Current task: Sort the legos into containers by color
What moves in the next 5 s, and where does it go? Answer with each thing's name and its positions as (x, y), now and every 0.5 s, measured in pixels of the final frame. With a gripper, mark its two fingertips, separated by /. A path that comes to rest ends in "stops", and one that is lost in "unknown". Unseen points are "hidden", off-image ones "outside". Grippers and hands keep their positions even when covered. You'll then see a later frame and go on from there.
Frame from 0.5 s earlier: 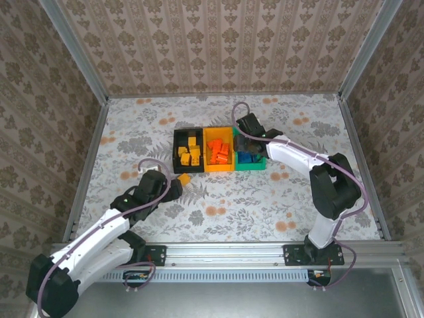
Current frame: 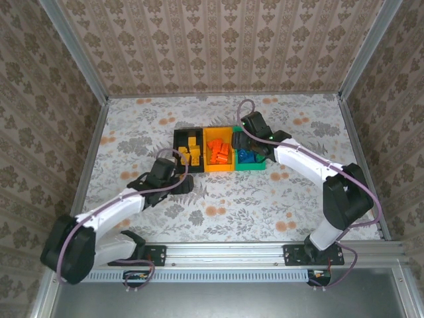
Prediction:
yellow lego brick: (184, 179) hidden hidden hidden (195, 159) stops
robot's left gripper: (167, 182)/(188, 181) (175, 179)/(193, 181) (181, 181)/(191, 183) (182, 152)/(192, 153) (182, 145)/(199, 144) (160, 134)/(185, 132) (109, 144)/(134, 136) (123, 158)/(146, 155) (122, 153)/(145, 150) stops
robot's right gripper: (237, 140)/(255, 141) (238, 142)/(257, 143) (238, 140)/(257, 141) (242, 146)/(260, 148) (244, 147)/(263, 149) (253, 142)/(277, 146) (267, 144)/(292, 151) (277, 141)/(301, 151) (297, 139)/(322, 145) (288, 146)/(311, 148) (287, 146)/(310, 148)

